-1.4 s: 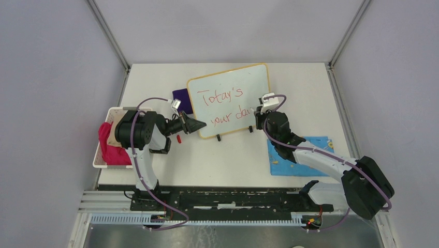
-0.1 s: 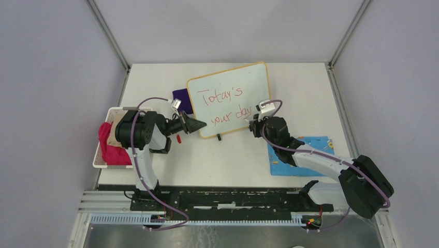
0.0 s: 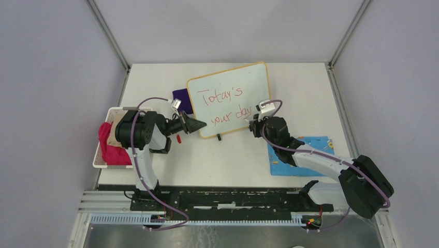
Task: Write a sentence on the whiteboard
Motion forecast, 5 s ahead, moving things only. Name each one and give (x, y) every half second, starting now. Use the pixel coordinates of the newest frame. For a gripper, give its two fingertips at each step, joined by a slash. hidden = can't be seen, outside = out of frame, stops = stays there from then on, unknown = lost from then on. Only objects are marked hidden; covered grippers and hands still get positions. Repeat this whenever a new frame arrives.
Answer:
white marker pen: (251, 123) (255, 121) (259, 119) stops
robot's right gripper: (251, 121)/(253, 120) (270, 121)/(272, 121) (270, 127)/(272, 127) (264, 116)/(265, 116) stops

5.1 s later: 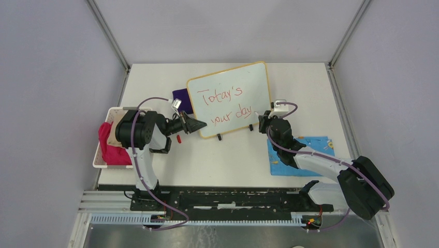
white marker pen: (259, 116) (259, 116) (259, 116) (260, 116) (262, 118) (266, 123) (268, 128) (265, 129) (261, 129) (263, 128) (267, 127)
robot's left gripper: (206, 123)/(206, 124) (206, 123)/(206, 124) (206, 123)/(206, 124) (206, 123)/(206, 124) (206, 123)/(206, 124) (205, 123)/(206, 124) (201, 118)/(206, 122) (168, 98)/(183, 94) (158, 119)/(174, 110) (167, 135)/(183, 128) (172, 140)/(183, 136)
robot's right gripper: (261, 116)/(262, 116) (261, 115)/(262, 115) (261, 115)/(262, 115) (261, 115)/(263, 115) (263, 115)/(264, 114) (269, 126)/(270, 126) (270, 128)/(272, 128) (265, 130)/(267, 129) (263, 128)/(264, 127) (266, 128)/(267, 127) (269, 126)/(271, 126)

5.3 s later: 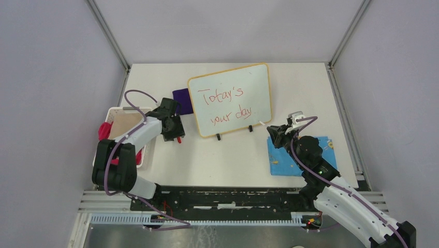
white marker pen: (267, 127) (266, 126) (266, 126) (266, 126) (266, 126) (266, 125) (266, 121) (254, 85) (240, 111) (235, 112) (230, 108)
red marker cap: (179, 139) (178, 139) (177, 139) (177, 139) (177, 139) (176, 135) (174, 120) (181, 89) (197, 63) (196, 66) (193, 69)
robot's left gripper: (173, 139)/(182, 137) (172, 141)/(179, 138) (173, 139)/(178, 138) (174, 139)/(180, 137) (175, 140)/(180, 138) (176, 139)/(178, 139) (172, 123)/(174, 122) (180, 87)/(182, 86) (197, 60)/(198, 60) (197, 64)/(196, 64) (194, 67)/(193, 66)
robot's right gripper: (269, 127)/(270, 126) (268, 125)/(270, 125) (268, 125)/(270, 125) (268, 125)/(270, 125) (268, 125)/(270, 125) (268, 125)/(270, 125) (269, 122)/(270, 122) (255, 85)/(257, 84) (240, 113)/(242, 112) (236, 110)/(239, 109) (229, 110)/(231, 108)

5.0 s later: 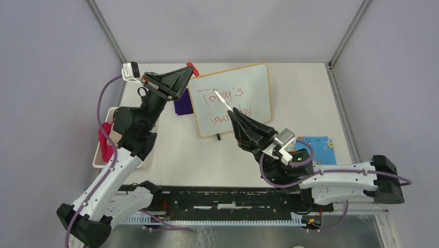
red marker cap: (193, 69) (198, 72) (202, 75) (206, 77) (207, 78) (209, 79) (209, 80) (212, 82) (213, 83) (217, 84) (220, 86)
robot's left gripper: (193, 66)/(192, 66) (197, 69)/(197, 68) (202, 72)/(202, 72) (205, 74)/(205, 74) (208, 76)/(208, 75) (209, 77)/(209, 76) (210, 78)/(210, 78) (211, 78)/(210, 78) (213, 81)/(212, 81) (216, 84)/(216, 84) (221, 85)/(221, 85)

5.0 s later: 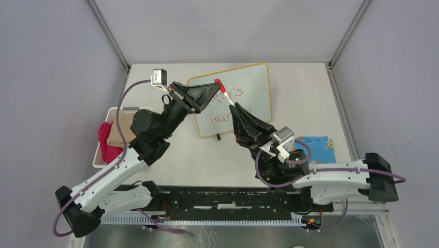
robot's left gripper: (221, 85)/(221, 85) (224, 88)/(223, 87) (223, 92)/(223, 90) (216, 77)/(218, 77) (226, 81)/(228, 81) (228, 85)/(229, 85) stops

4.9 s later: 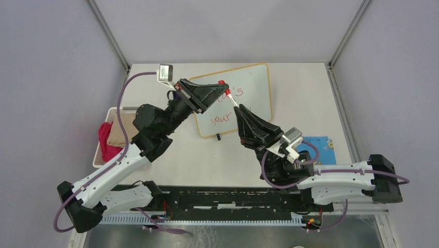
robot's left gripper: (229, 87)/(229, 87) (233, 87)/(233, 87) (238, 92)/(239, 93) (245, 115)/(249, 120) (226, 93)/(232, 94) (225, 84)/(228, 86) (228, 82)/(229, 83) (229, 84)/(229, 84) (232, 84)/(232, 84) stops

